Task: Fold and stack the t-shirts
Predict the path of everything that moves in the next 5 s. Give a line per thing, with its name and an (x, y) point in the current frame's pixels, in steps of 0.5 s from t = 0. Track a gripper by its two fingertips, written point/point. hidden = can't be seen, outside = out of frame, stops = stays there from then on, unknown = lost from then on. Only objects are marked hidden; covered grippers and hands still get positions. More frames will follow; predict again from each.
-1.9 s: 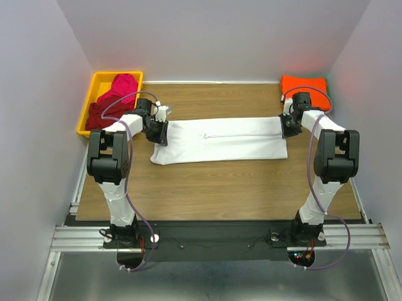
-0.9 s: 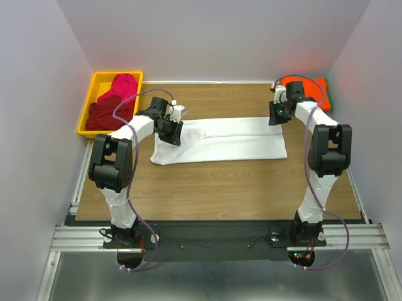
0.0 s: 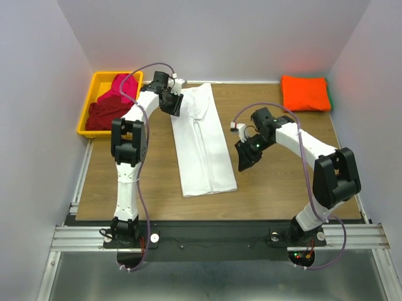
robot's left gripper: (176, 114)/(180, 116) (184, 128)/(188, 130) (189, 128)/(194, 130) (178, 130)/(183, 142) (171, 148)/(176, 170) (177, 173)/(176, 190) (183, 184)/(181, 196) (183, 186)/(182, 192) (182, 187)/(182, 187) (181, 187)/(181, 187) (180, 155)/(180, 155)
robot's right gripper: (239, 171)/(241, 168) (231, 163)/(233, 162) (225, 170)/(227, 169) (226, 172)/(232, 154) (222, 184)/(221, 162) (230, 193)/(227, 174) (228, 196)/(225, 184) (225, 196)/(223, 190) (222, 187)/(222, 187) (223, 184)/(223, 184) (222, 154)/(222, 154)

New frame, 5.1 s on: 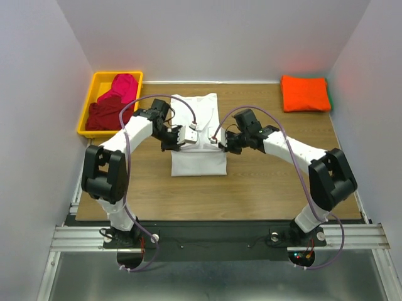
white t-shirt: (197, 136) (196, 133) (195, 131) (195, 131) (195, 131) (205, 136) (210, 144) (215, 158) (218, 181) (221, 177) (218, 172)
robot's left gripper: (180, 150)/(180, 150) (179, 134)/(179, 136) (172, 133)/(173, 145) (175, 160)/(175, 172) (176, 163)/(176, 164) (190, 175)/(190, 175) (192, 165)/(192, 165) (189, 180)/(189, 180) (191, 180)/(191, 180) (199, 155)/(199, 155) (192, 145)/(192, 153)
robot's right gripper: (222, 149)/(222, 149) (218, 135)/(218, 134) (222, 138)/(223, 130) (217, 169)/(217, 162) (215, 163)/(215, 163) (231, 176)/(231, 176) (235, 168)/(235, 168) (242, 180)/(242, 180) (243, 180)/(243, 180) (248, 163)/(248, 163) (244, 157)/(245, 145)

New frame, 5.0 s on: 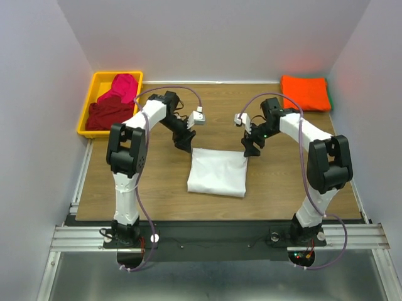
white t-shirt: (218, 172) (218, 172) (219, 161) (222, 151) (222, 151) (222, 151) (222, 151) (224, 150) (225, 150) (224, 145) (224, 142)
robot's left gripper: (191, 143)/(191, 152) (194, 152)/(196, 156) (199, 149)/(200, 149) (198, 129)/(201, 130) (206, 166)/(209, 165) (207, 157)/(209, 159) (208, 173)/(210, 173) (204, 162)/(206, 163) (213, 134)/(215, 134) (195, 120)/(199, 120) (241, 139)/(245, 153)
robot's right gripper: (244, 156)/(246, 143) (238, 152)/(242, 149) (234, 147)/(237, 147) (235, 133)/(240, 133) (232, 160)/(237, 162) (231, 149)/(235, 149) (229, 170)/(231, 171) (232, 150)/(233, 150) (239, 136)/(241, 137) (237, 120)/(245, 123) (255, 119)/(269, 124)

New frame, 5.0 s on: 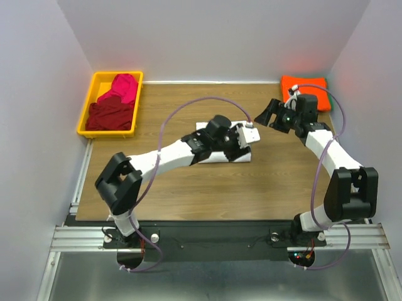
white t-shirt: (224, 142) (223, 141) (222, 141) (222, 140) (223, 141) (224, 141) (234, 132) (258, 112) (271, 96) (277, 91) (284, 86)
robot's left gripper: (241, 140)/(245, 153) (241, 156)/(242, 166) (243, 156)/(243, 156) (243, 153)/(243, 153) (243, 153)/(243, 153) (244, 153)/(244, 153) (234, 143)/(236, 149) (207, 133)/(215, 146) (200, 140)/(209, 152) stops
robot's right gripper: (255, 119)/(269, 124) (261, 135)/(273, 145) (254, 144)/(262, 155) (243, 141)/(248, 152) (242, 137)/(245, 144) (240, 128)/(243, 133) (243, 127)/(243, 127) (266, 92)/(266, 92) (280, 75)/(280, 75) (285, 72)/(285, 72) (292, 64)/(292, 64)

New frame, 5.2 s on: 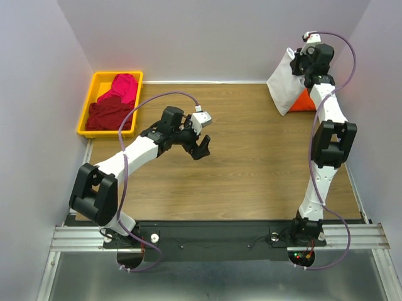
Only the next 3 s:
white t-shirt: (287, 83) (293, 85) (299, 88) (305, 92) (306, 95) stops
robot's left gripper: (200, 139)/(210, 153) (199, 139)/(210, 153) (199, 141)/(209, 156) (196, 144)/(207, 157) (183, 133)/(196, 144) (166, 111)/(182, 121) (158, 137)/(174, 145)
robot's right gripper: (293, 62)/(293, 62) (306, 59)/(306, 59) (315, 68)/(315, 68) (319, 74)/(326, 73) (316, 73)/(335, 72) (298, 75)/(317, 73) (253, 144)/(269, 139)

